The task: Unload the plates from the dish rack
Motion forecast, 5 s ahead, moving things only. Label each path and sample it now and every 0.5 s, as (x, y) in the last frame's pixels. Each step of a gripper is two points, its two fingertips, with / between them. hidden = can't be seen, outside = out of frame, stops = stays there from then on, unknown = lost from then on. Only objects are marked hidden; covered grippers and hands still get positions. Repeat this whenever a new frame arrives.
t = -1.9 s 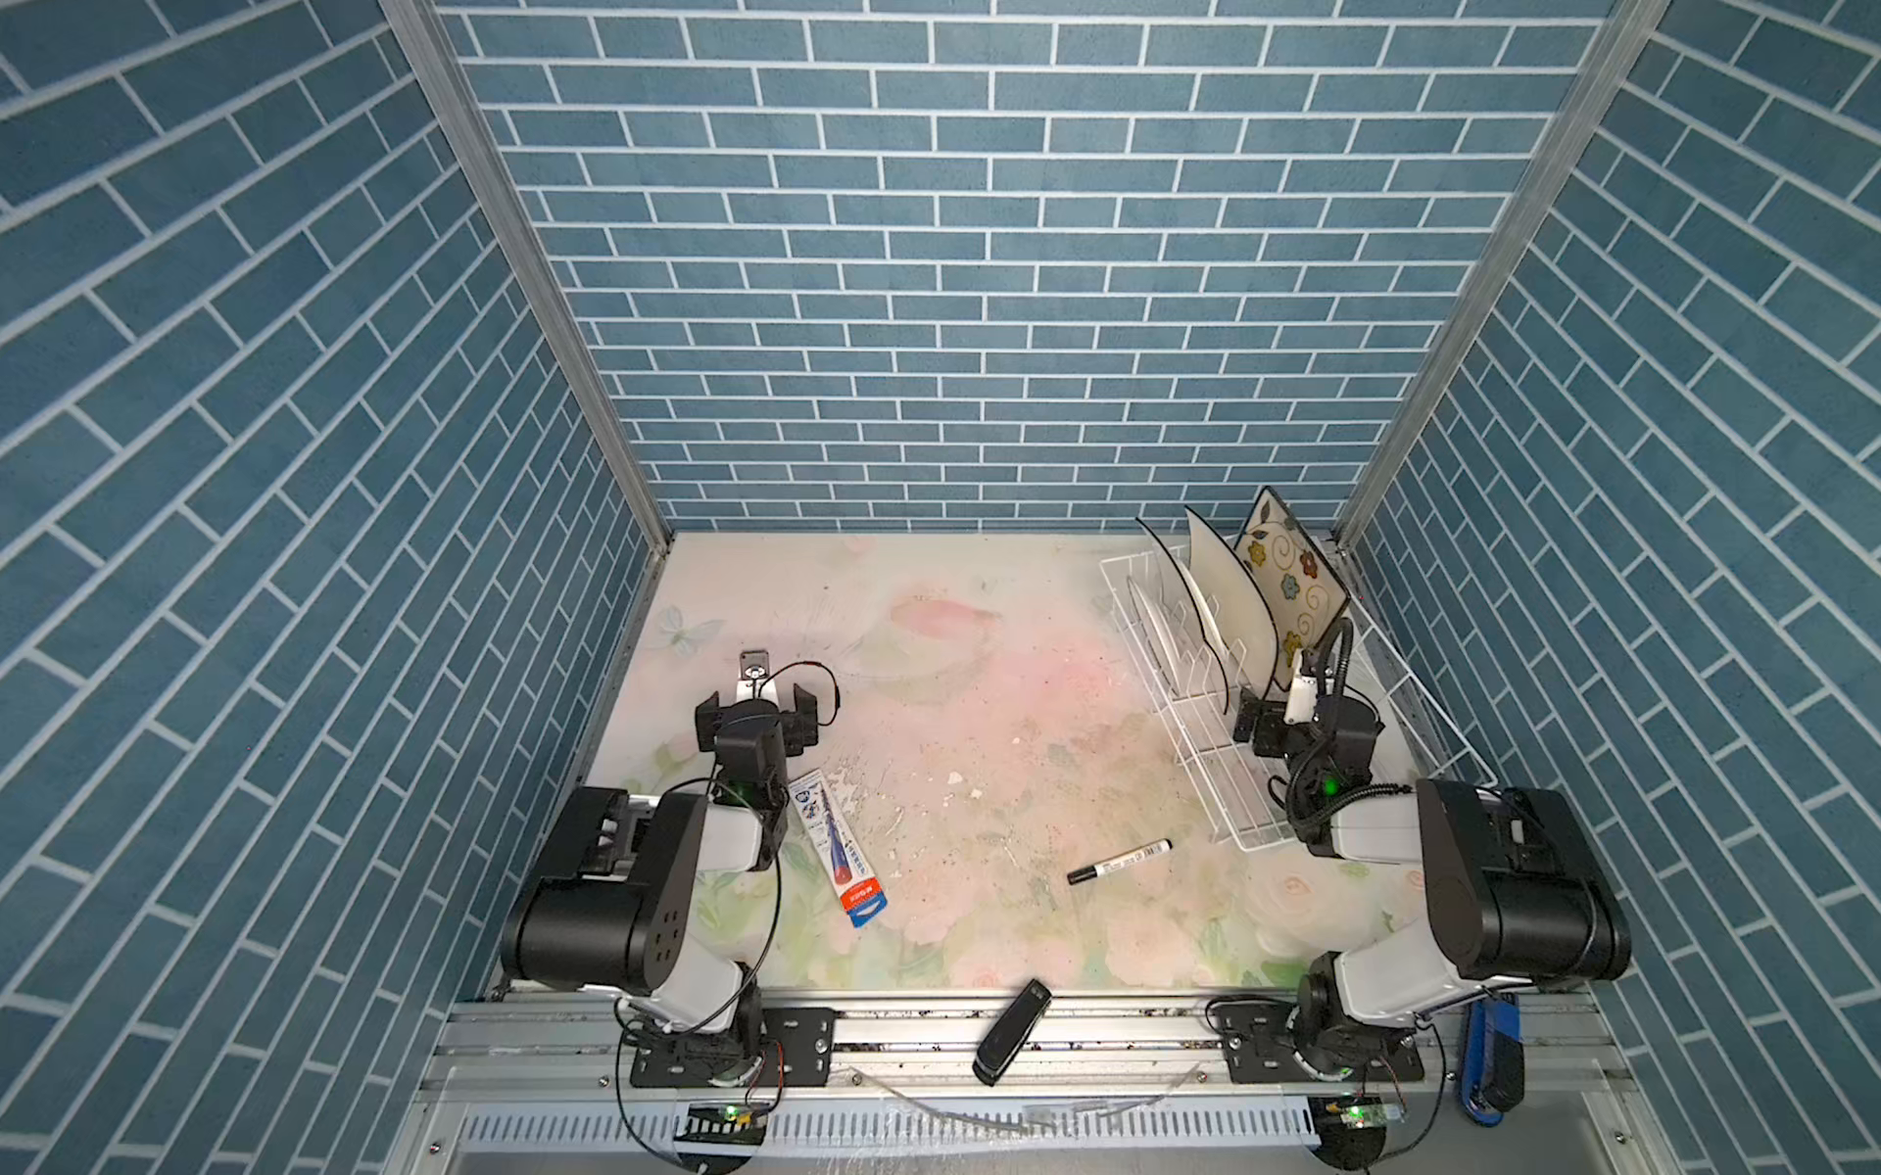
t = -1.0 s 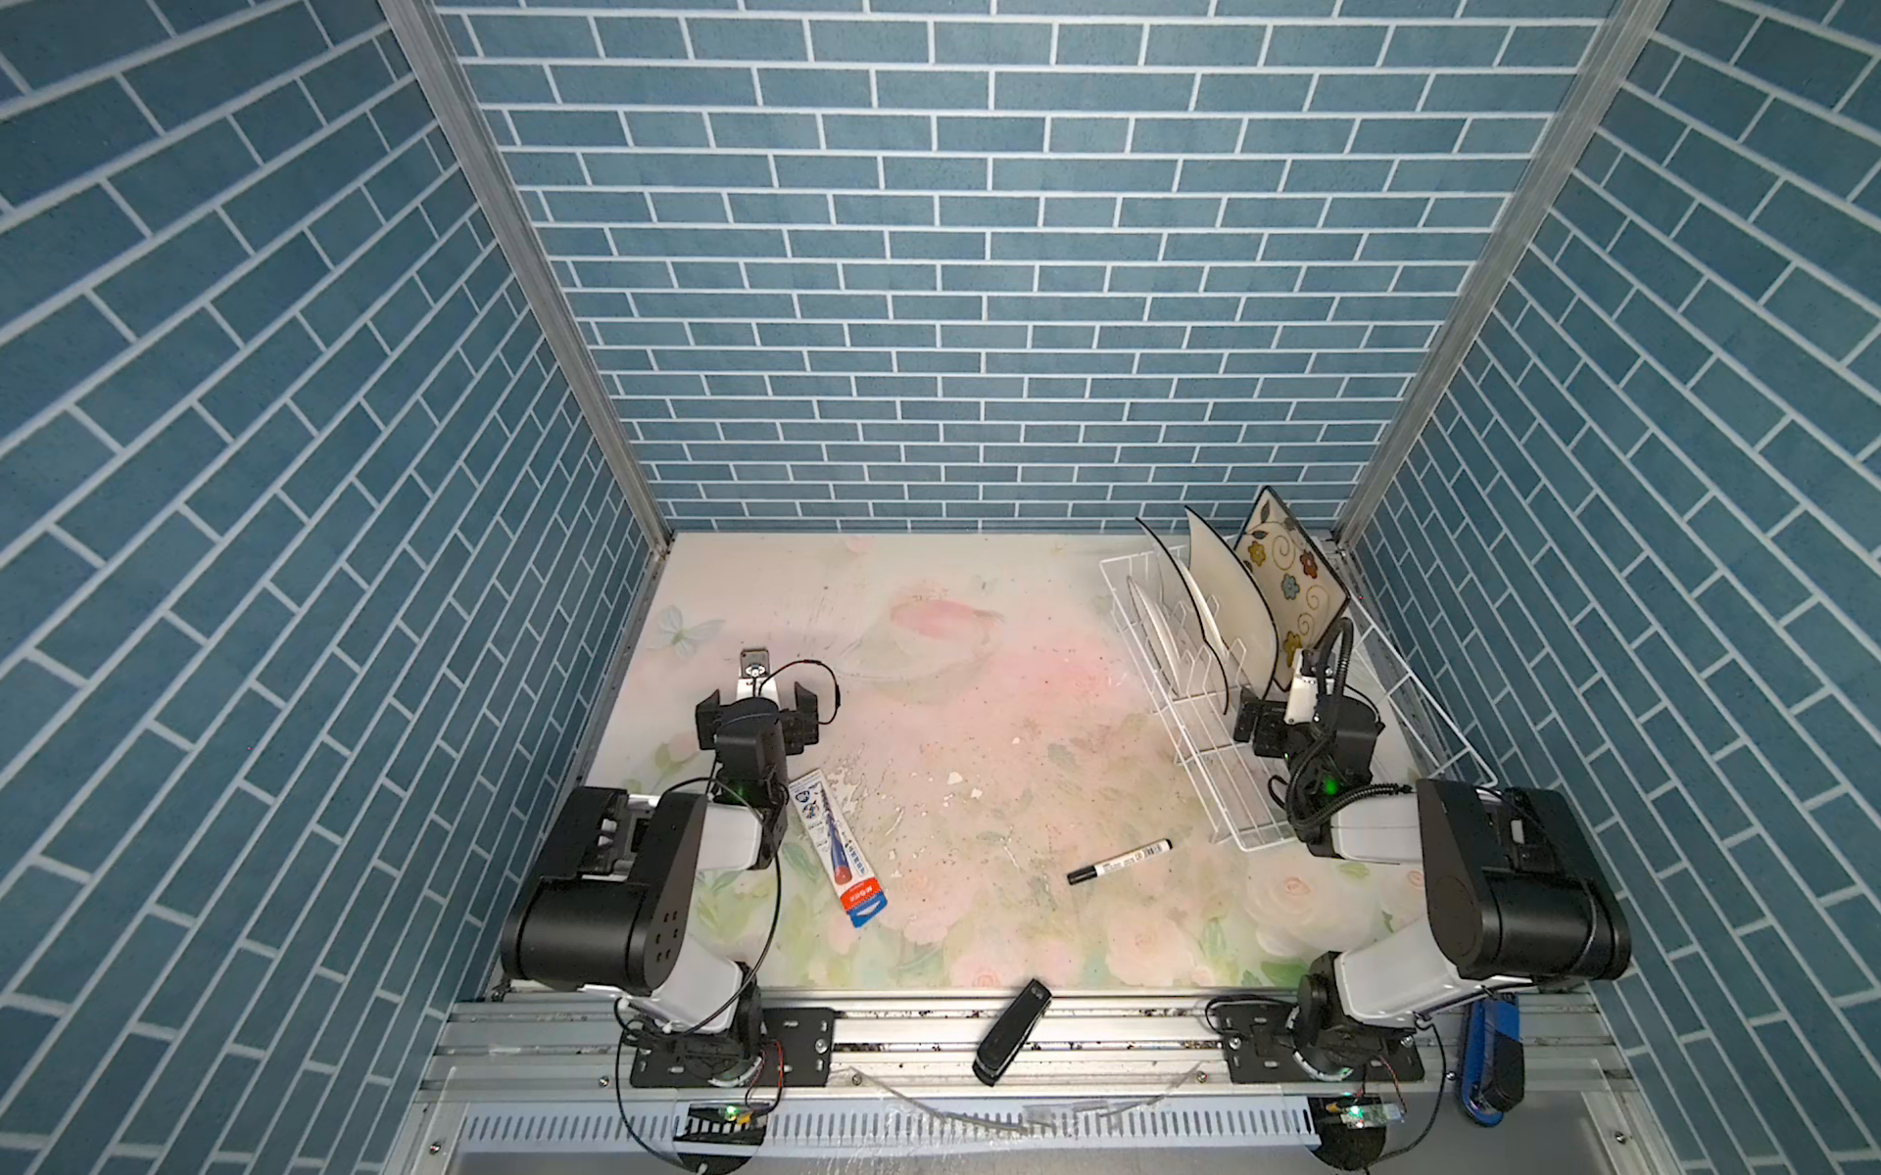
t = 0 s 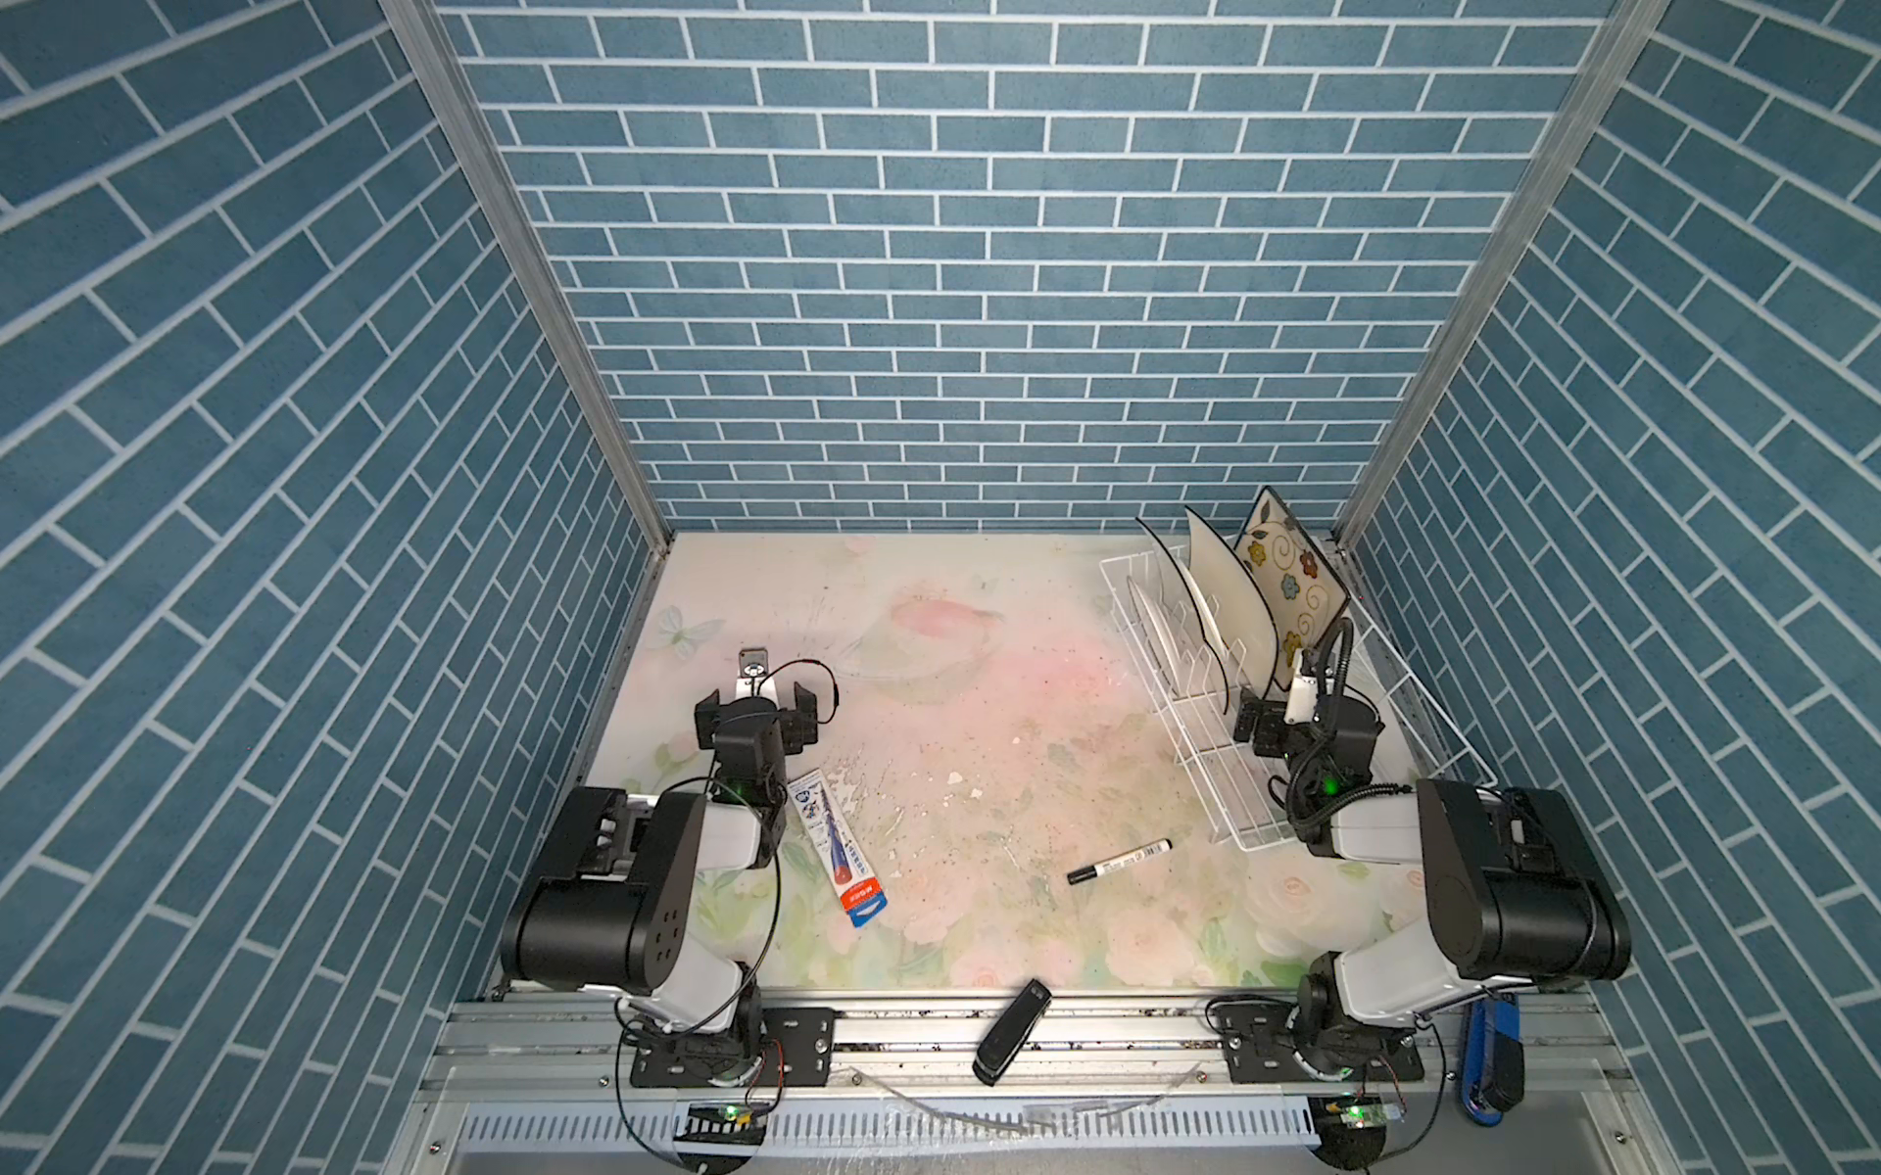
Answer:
robot's left gripper: (721, 693)/(795, 688) (692, 679)/(772, 666) (706, 687)/(785, 678) (724, 668)/(805, 663) (759, 662)/(840, 662) (778, 693)/(857, 686) (807, 718)/(882, 710) (823, 727)/(896, 718) (837, 718)/(910, 712) stops
robot's right gripper: (1245, 693)/(1316, 699) (1244, 685)/(1316, 688) (1242, 688)/(1315, 687) (1239, 690)/(1312, 685) (1260, 660)/(1337, 658) (1273, 643)/(1355, 639) (1268, 653)/(1353, 652) (1181, 649)/(1264, 634) (1153, 654)/(1231, 624) (1138, 614)/(1213, 578) (1126, 602)/(1180, 567)

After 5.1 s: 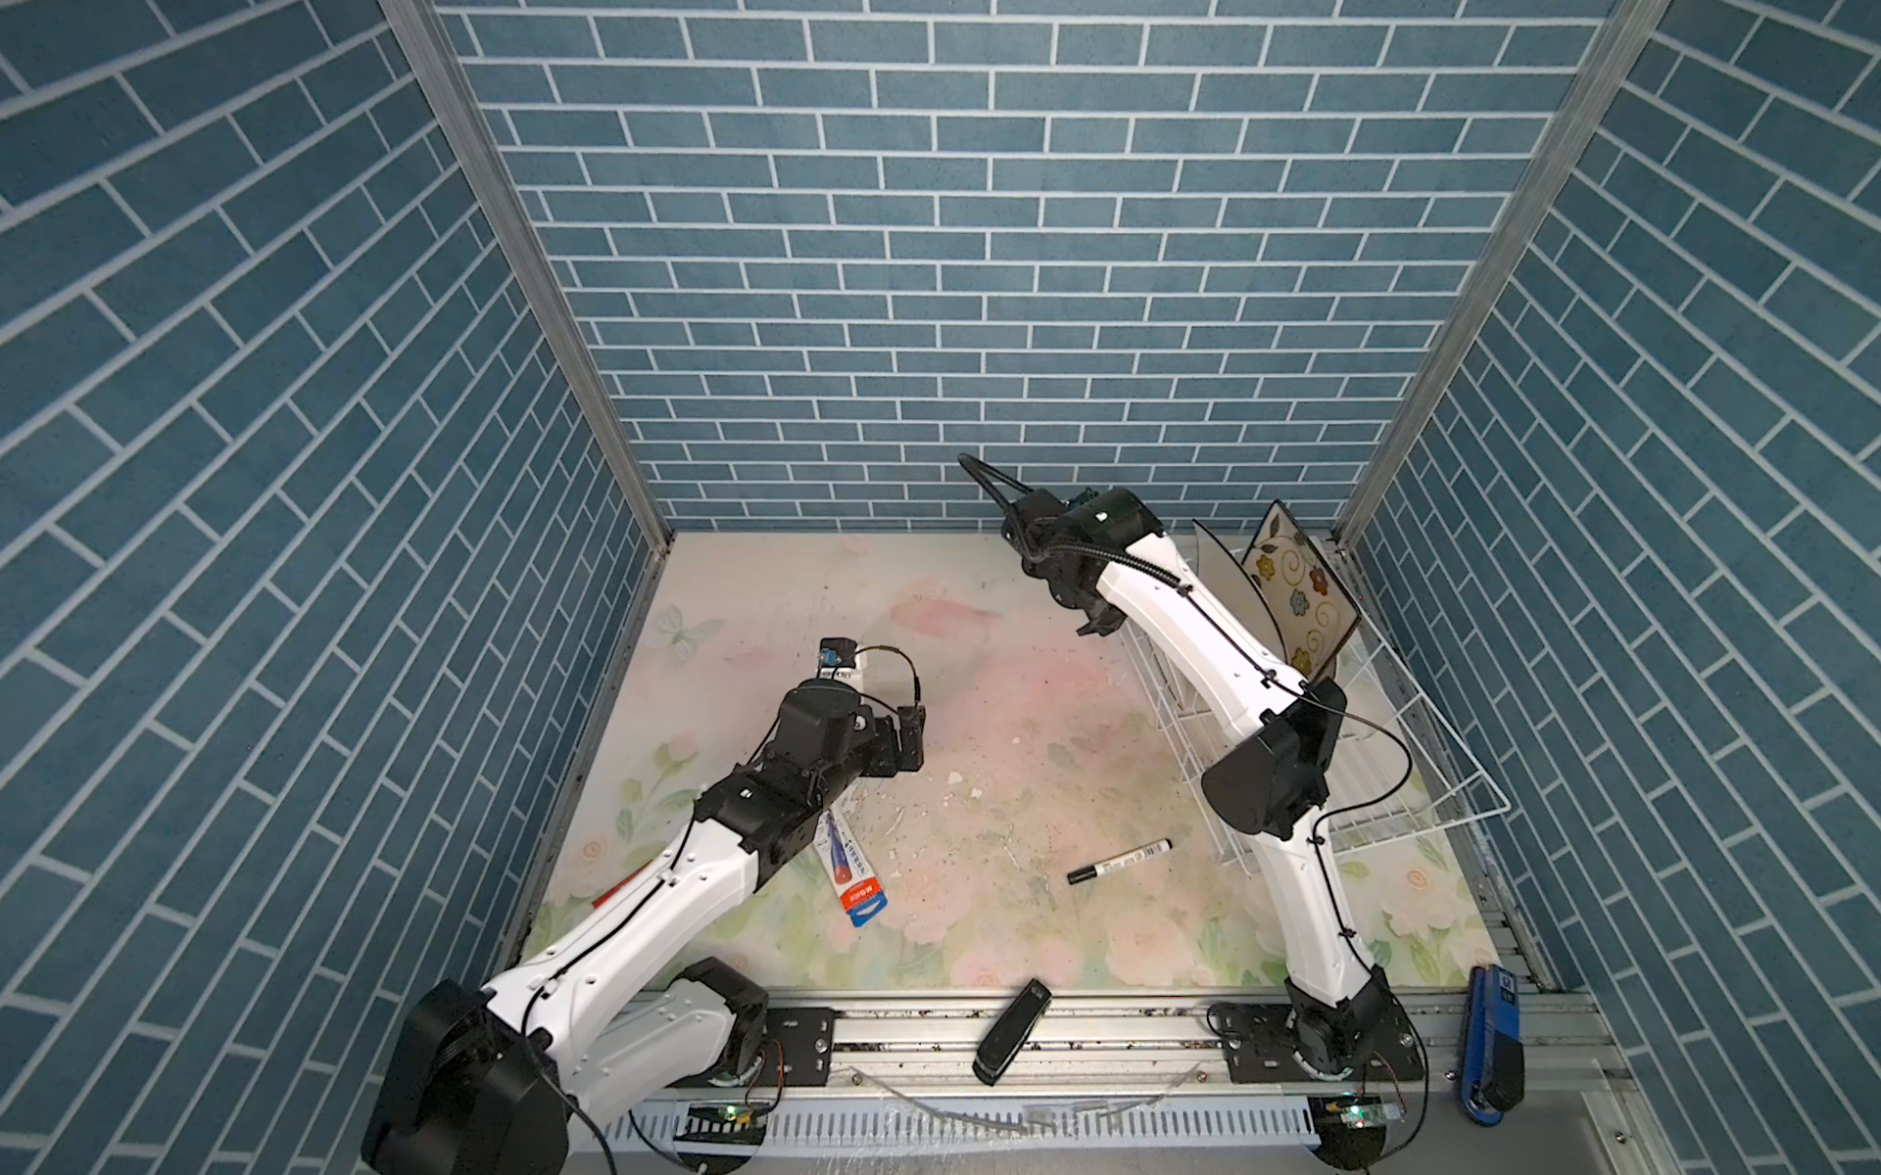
robot's right gripper: (1131, 601)/(1183, 568) (1172, 590)/(1214, 570) (1181, 606)/(1216, 588) (1202, 621)/(1230, 608) (1207, 626)/(1222, 619) (1209, 631)/(1218, 626) (1209, 631)/(1217, 626) (1209, 630)/(1217, 626) (1207, 622)/(1215, 618) stops

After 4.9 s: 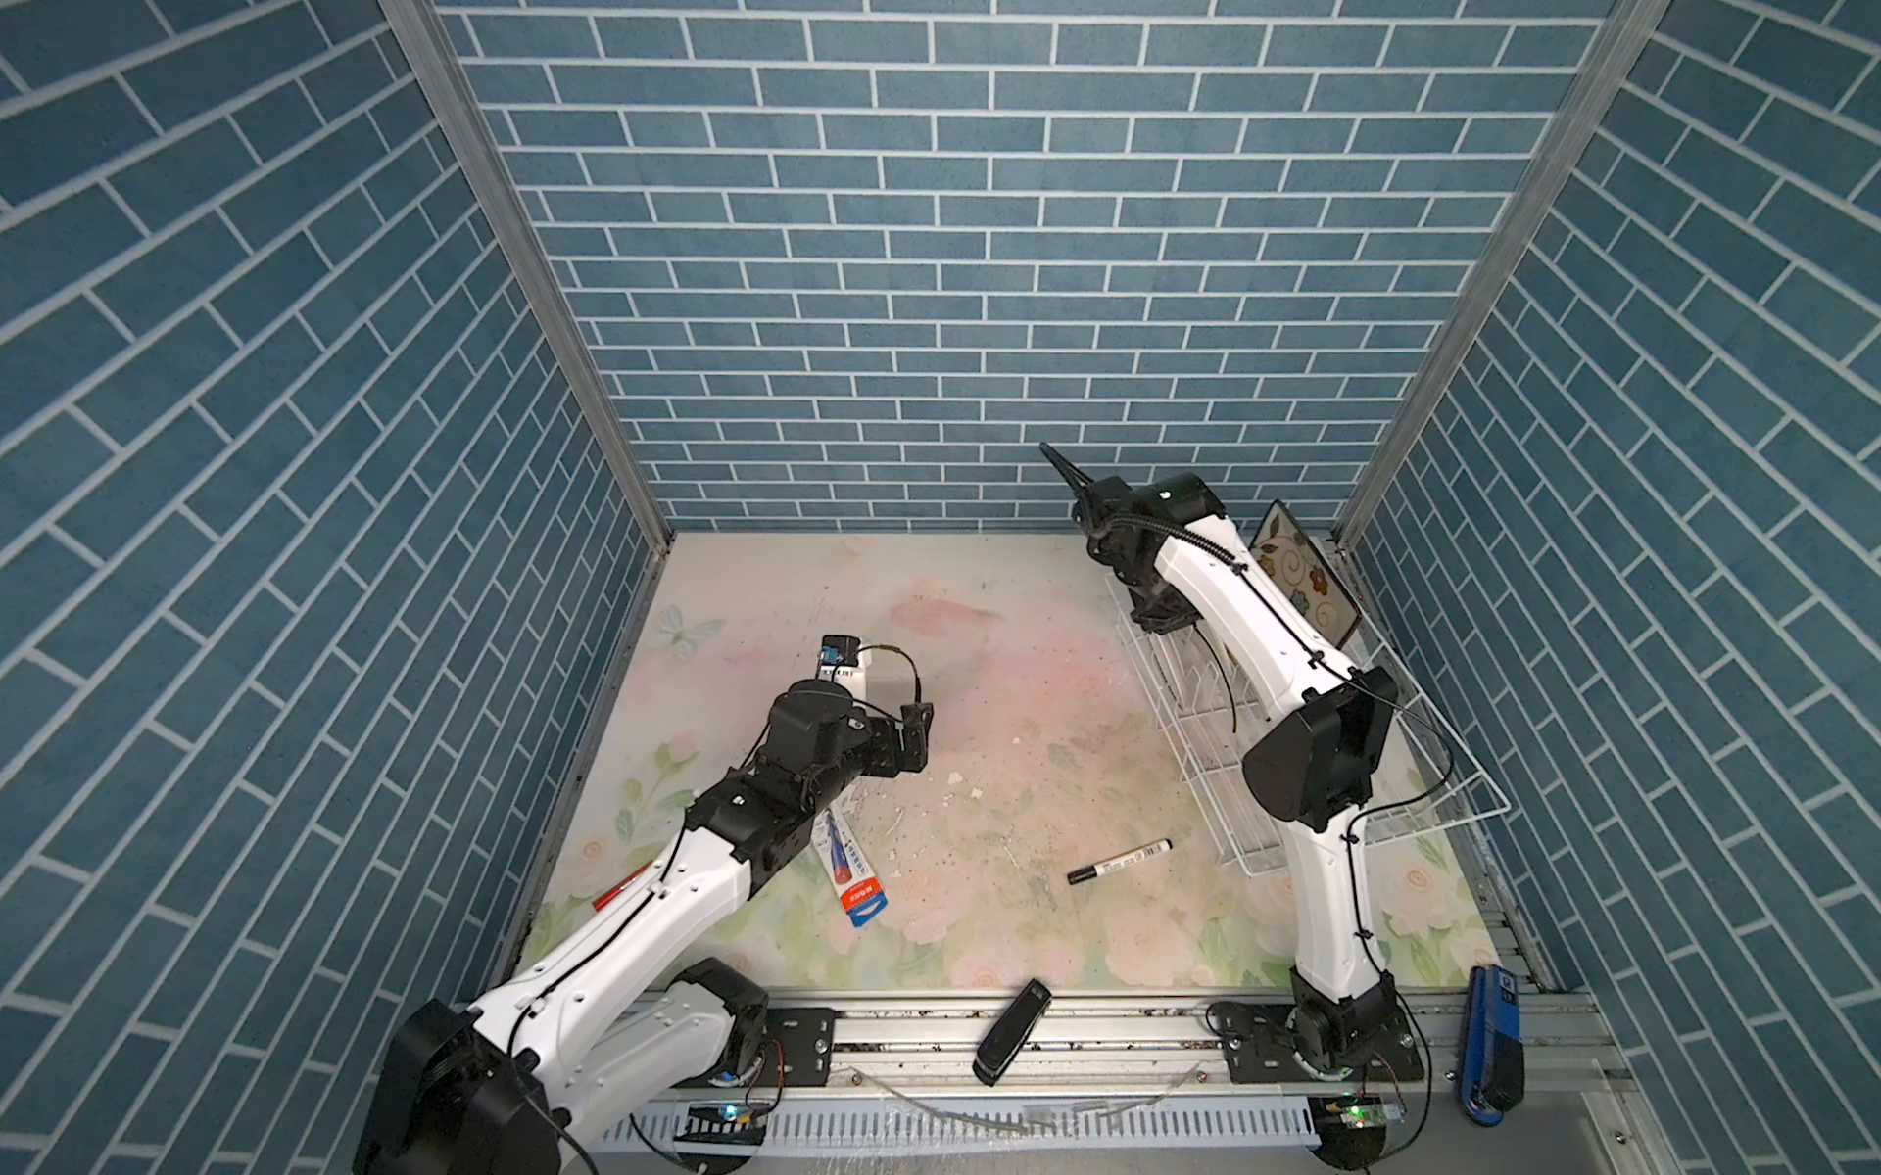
white square plate with black rim: (1196, 632) (1202, 632) (1202, 626) (1214, 617) (1214, 614) (1211, 602) (1164, 593) (1096, 634) (1041, 649) (1002, 641) (988, 598)
robot's left gripper: (860, 705)/(931, 709) (859, 705)/(931, 709) (859, 704)/(930, 708) (859, 704)/(930, 707) (859, 703)/(930, 705) (860, 700)/(931, 701) (865, 699)/(935, 700) (880, 684)/(949, 684) (896, 700)/(958, 695) (856, 676)/(903, 648) (860, 644)/(888, 605)
robot's right gripper: (1200, 611)/(1208, 607) (1209, 600)/(1218, 597) (1210, 595)/(1219, 591) (1228, 585)/(1236, 582) (1224, 587)/(1233, 583) (1236, 582)/(1246, 579) (1205, 594)/(1215, 592) (1142, 611)/(1150, 609) (1082, 629)/(1088, 629) (1069, 612)/(1073, 614) (1061, 574)/(1064, 577)

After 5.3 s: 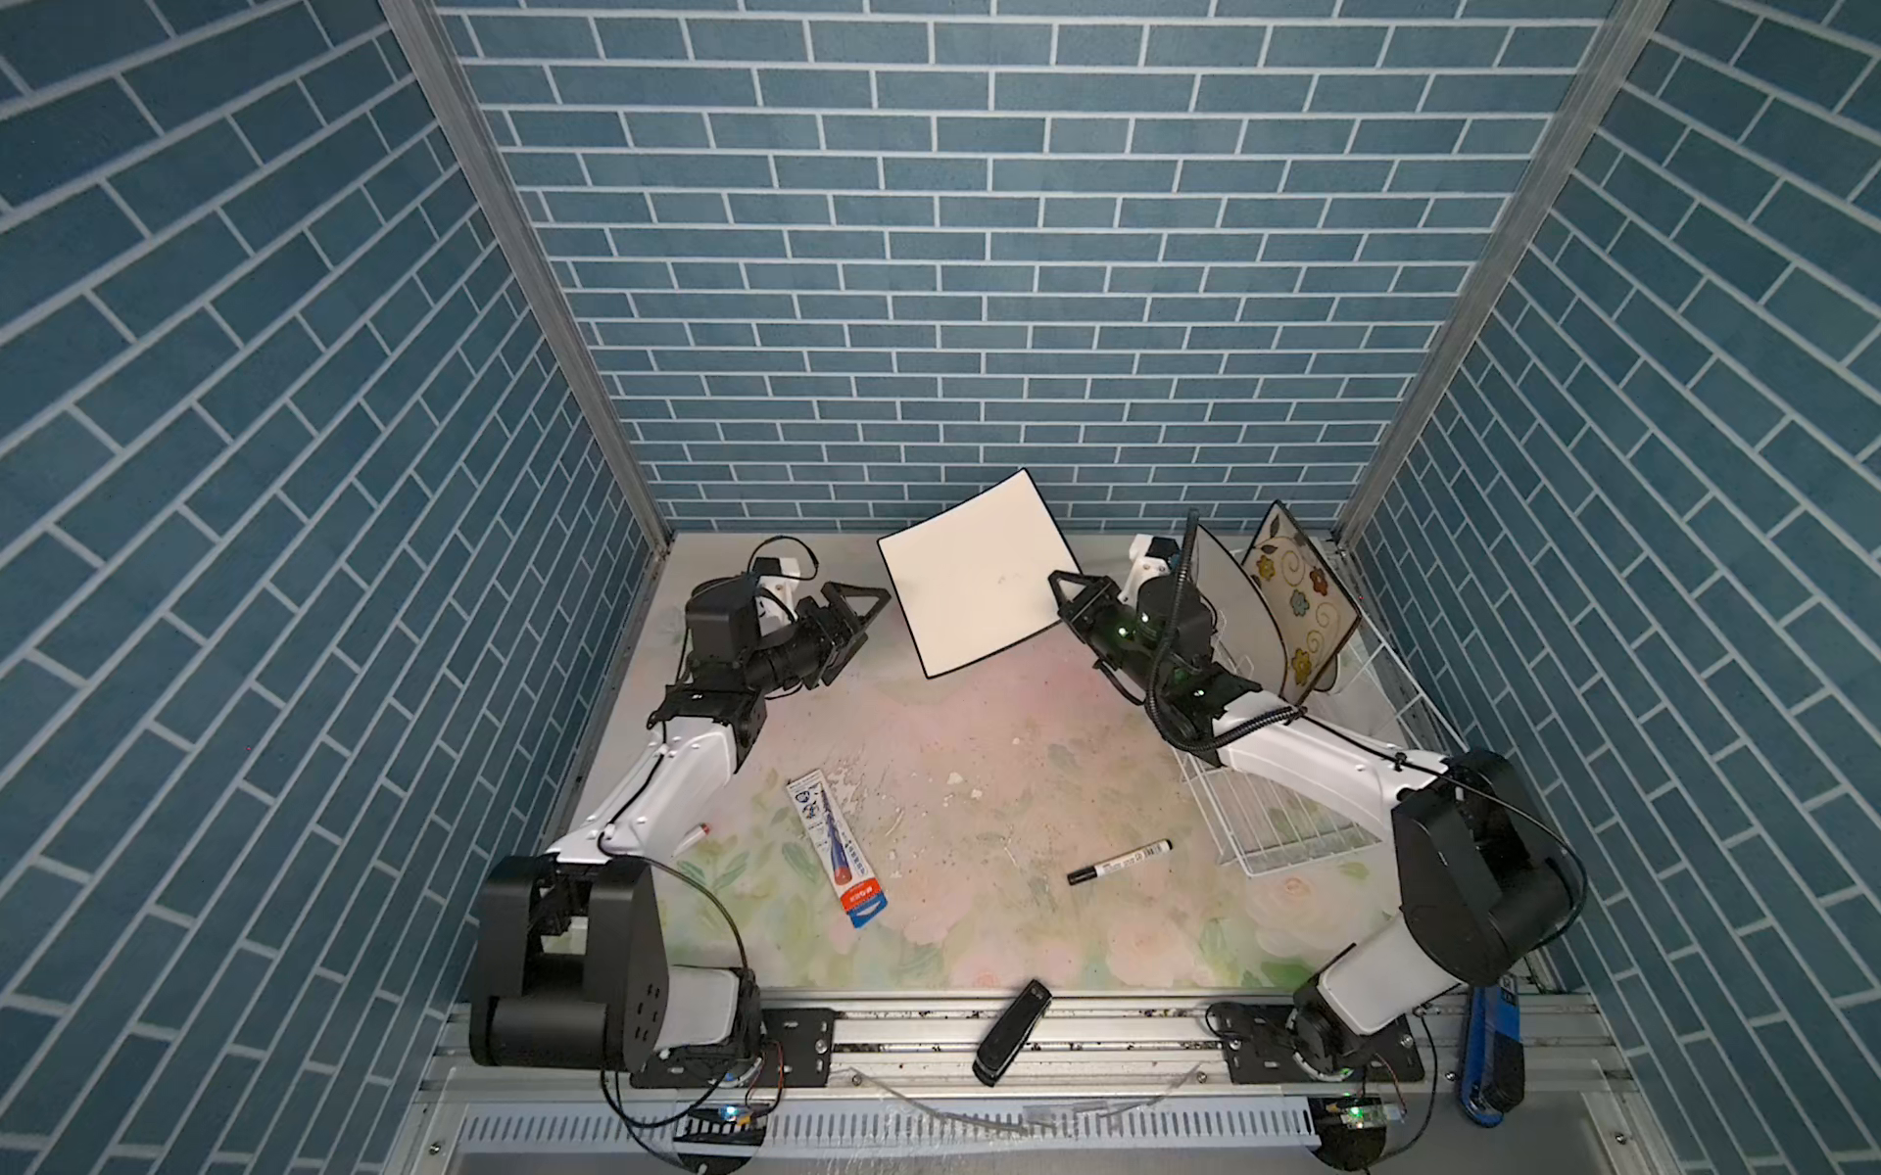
white square plate with black rim: (979, 573) (953, 591) (937, 587) (931, 581) (926, 574) (879, 586) (835, 639) (800, 664) (773, 669) (757, 672) (754, 669)
robot's left gripper: (865, 631)/(886, 594) (873, 623)/(889, 589) (879, 614)/(888, 597) (880, 602)/(883, 595) (873, 584)/(874, 578) (822, 591)/(823, 585) (795, 679)/(797, 671) (768, 692)/(769, 685) (742, 700)/(743, 692) stops
robot's right gripper: (1053, 573)/(1055, 576) (1026, 587)/(1028, 591) (1007, 587)/(1008, 589) (1001, 568)/(1005, 592) (1005, 539)/(1005, 582) (1011, 538)/(1009, 580) (1028, 545)/(1037, 581) (1041, 634)/(1079, 654) (1063, 653)/(1108, 669) (1067, 663)/(1114, 678) (1057, 670)/(1105, 686)

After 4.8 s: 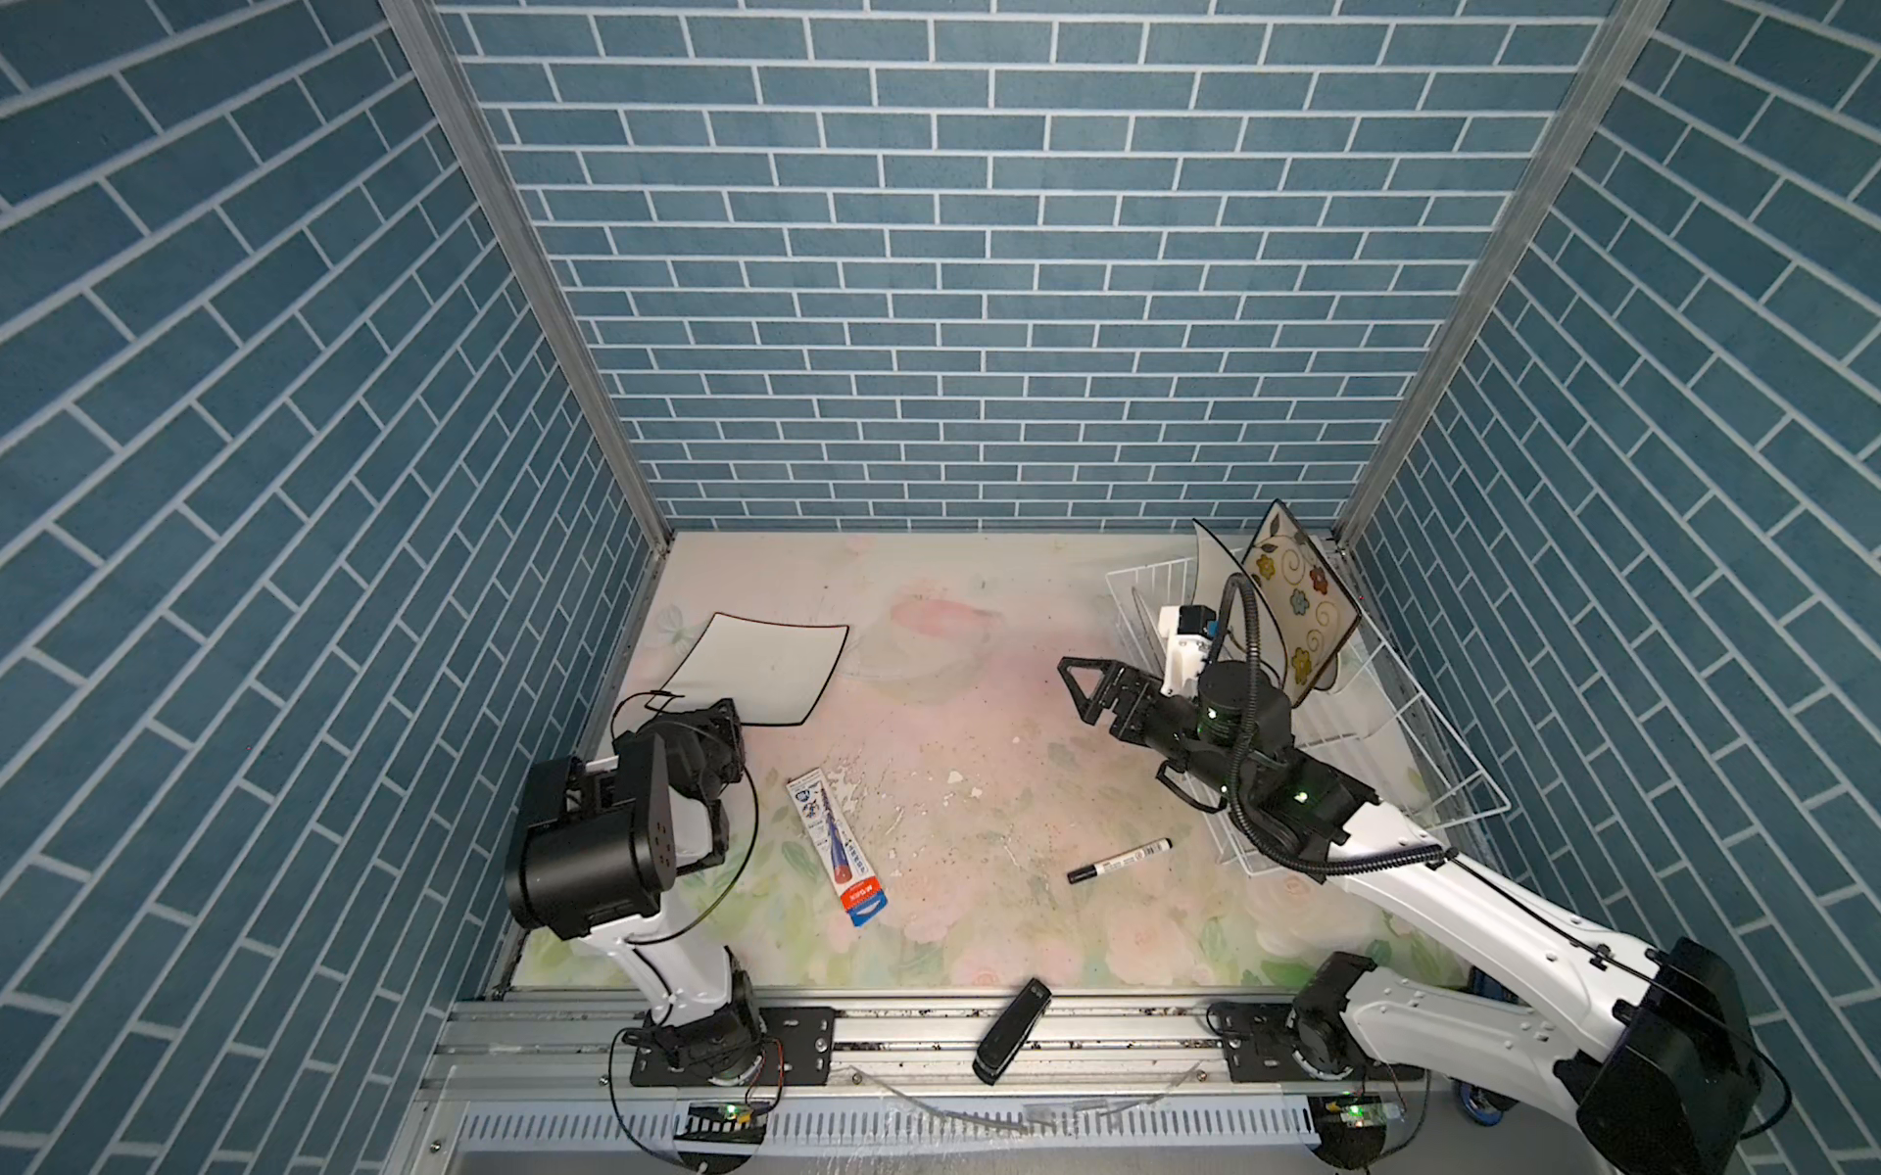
robot's left gripper: (730, 708)/(728, 701) (731, 705)/(729, 698) (726, 699)/(723, 683) (727, 699)/(720, 667) (730, 711)/(723, 668) (732, 724)/(726, 664) (734, 738)/(732, 676) (727, 745)/(730, 681) (720, 734)/(735, 670) (725, 698)/(775, 651) (761, 689)/(818, 656)
robot's right gripper: (1063, 665)/(1111, 680) (1057, 670)/(1106, 686) (1058, 669)/(1106, 685) (1064, 665)/(1112, 681) (1067, 665)/(1114, 681) (1071, 663)/(1118, 680) (1079, 661)/(1126, 677) (1096, 667)/(1143, 684) (1119, 679)/(1172, 697) (1139, 684)/(1206, 699) (1180, 681)/(1265, 688)

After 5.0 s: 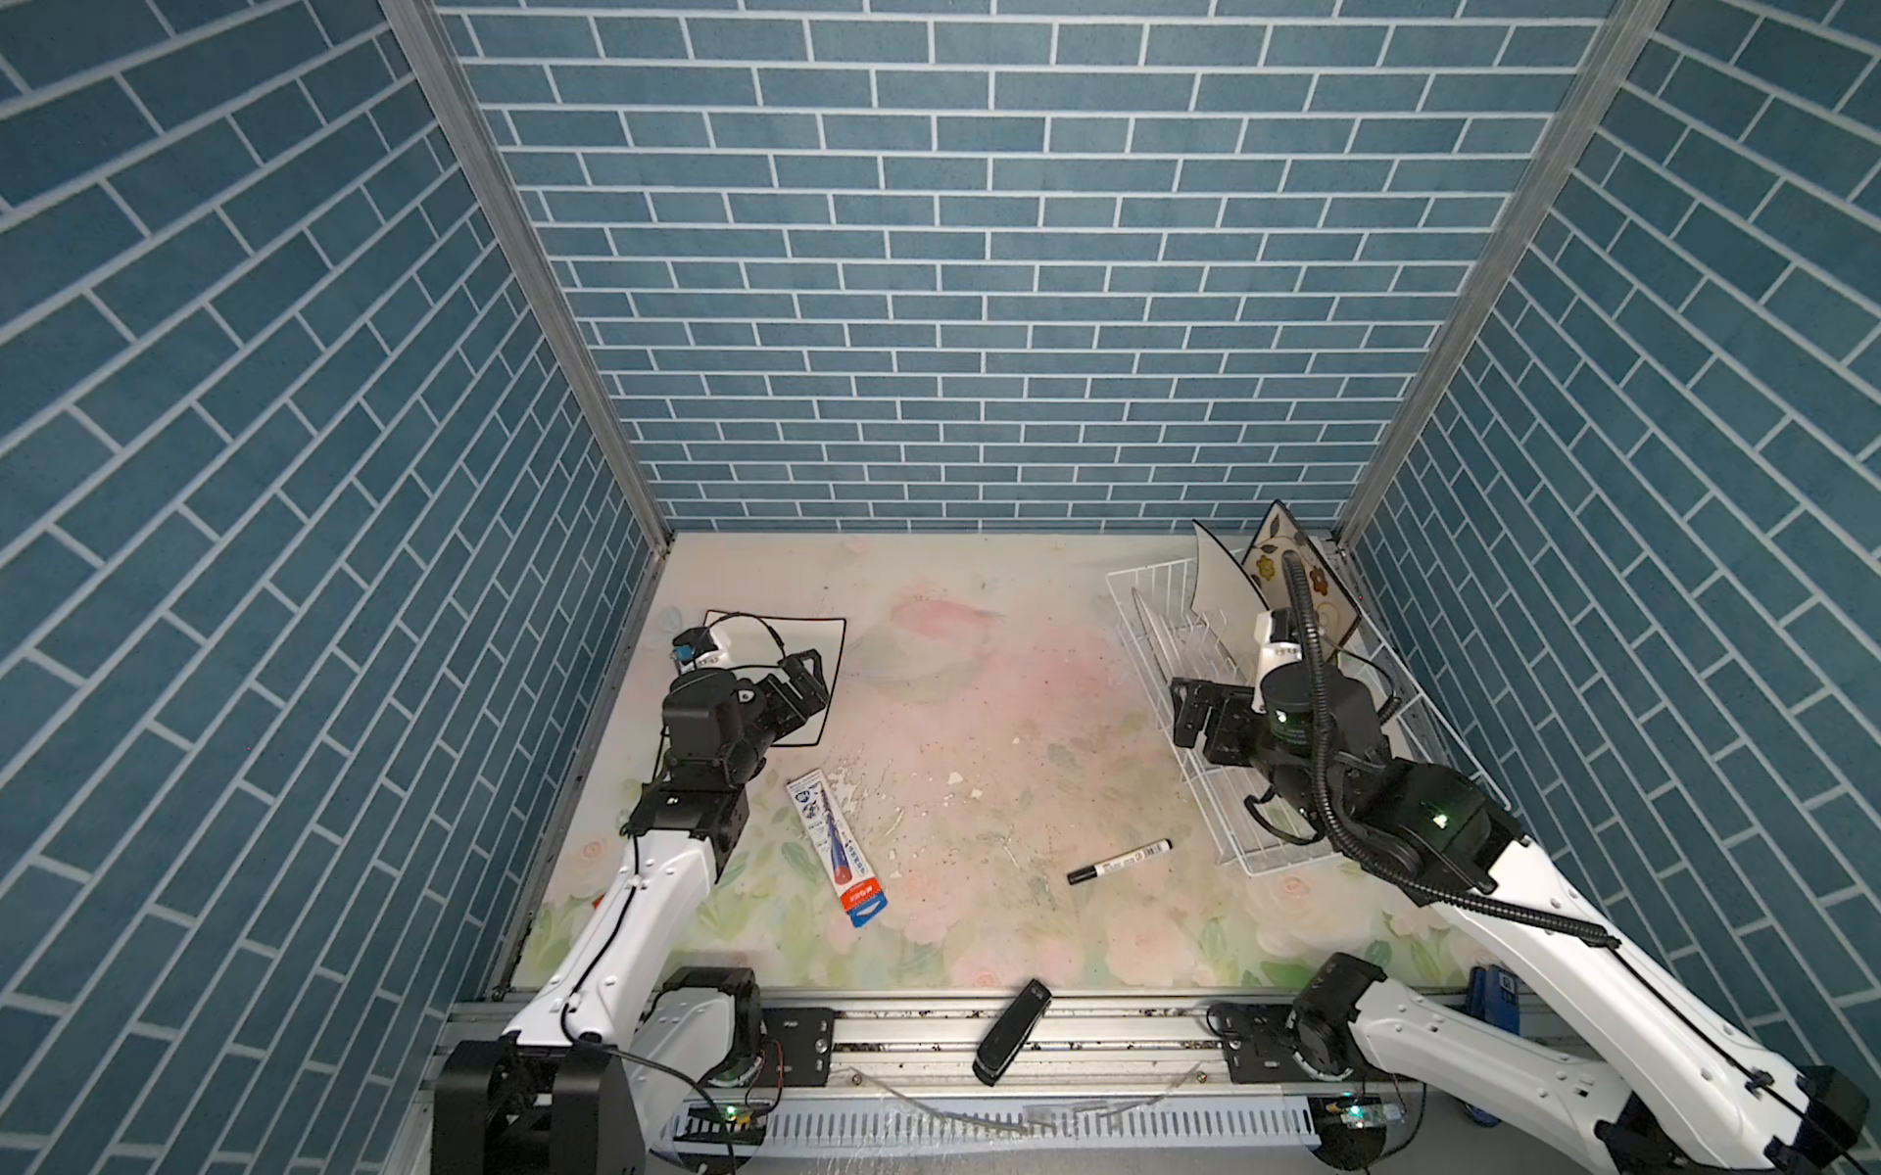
robot's right gripper: (1175, 684)/(1257, 692) (1248, 668)/(1350, 659) (1264, 667)/(1361, 642) (1253, 641)/(1340, 618) (1232, 603)/(1306, 581) (1229, 608)/(1273, 594) (1237, 613)/(1267, 603) stops

